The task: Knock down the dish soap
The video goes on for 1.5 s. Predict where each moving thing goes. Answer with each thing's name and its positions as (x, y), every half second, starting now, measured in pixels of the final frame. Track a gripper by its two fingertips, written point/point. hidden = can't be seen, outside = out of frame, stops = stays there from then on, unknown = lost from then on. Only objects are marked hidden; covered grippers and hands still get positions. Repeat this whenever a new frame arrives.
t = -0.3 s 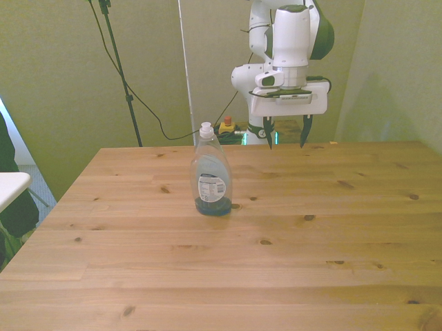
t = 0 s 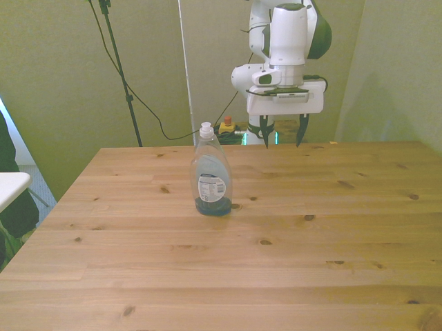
robot gripper: (267, 148)/(297, 147) (231, 139)/(262, 141) (224, 151)/(240, 152) (213, 158)/(220, 159)

